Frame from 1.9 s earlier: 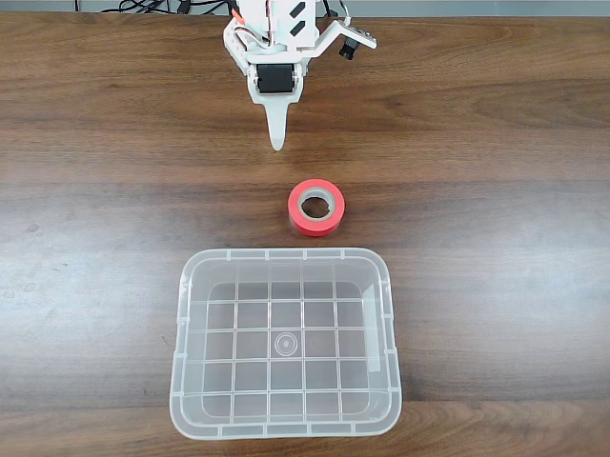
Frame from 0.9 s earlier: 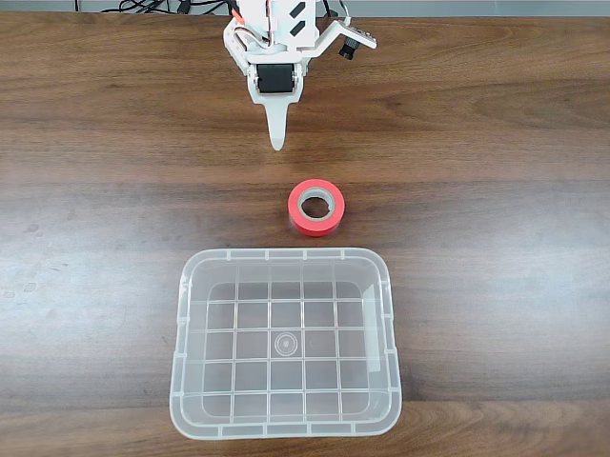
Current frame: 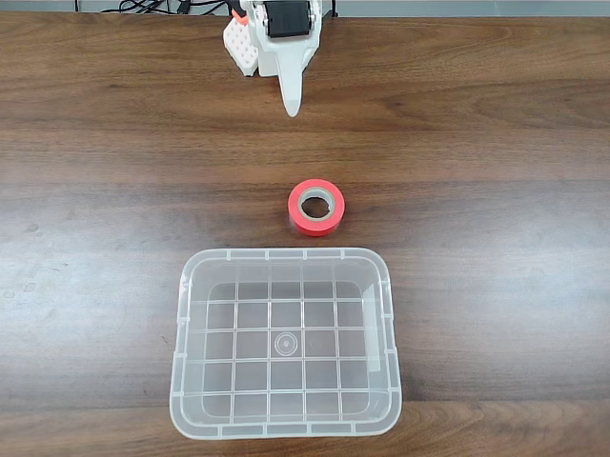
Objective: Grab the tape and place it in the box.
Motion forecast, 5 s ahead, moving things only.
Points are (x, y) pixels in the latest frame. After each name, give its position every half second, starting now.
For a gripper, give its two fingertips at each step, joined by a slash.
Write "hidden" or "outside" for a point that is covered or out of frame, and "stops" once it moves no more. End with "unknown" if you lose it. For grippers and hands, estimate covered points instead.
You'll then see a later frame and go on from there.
red tape roll: (315, 207) (315, 207) (315, 207) (315, 207) (312, 204) (306, 198) (306, 186) (314, 148) (292, 156) (280, 280) (286, 320)
gripper: (292, 119)/(292, 119) (314, 153)/(314, 153) (309, 180)/(309, 180) (304, 178)/(311, 195) (298, 181)/(305, 197) (297, 182)/(300, 187) (297, 172)/(299, 177) (303, 131)/(305, 135) (286, 132)/(289, 136) (270, 257)/(272, 263) (277, 311)/(279, 317)

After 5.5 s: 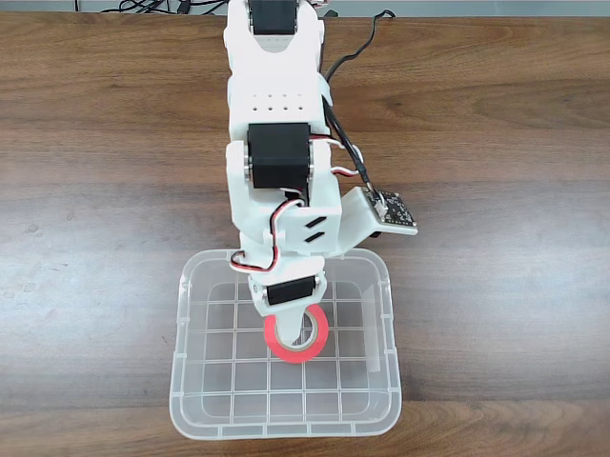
red tape roll: (295, 331) (308, 342) stops
gripper: (279, 311)/(285, 332) (276, 307)/(282, 328) (270, 236)/(270, 237) (267, 110)/(267, 110) (280, 133)/(280, 133) (281, 156)/(281, 156) stops

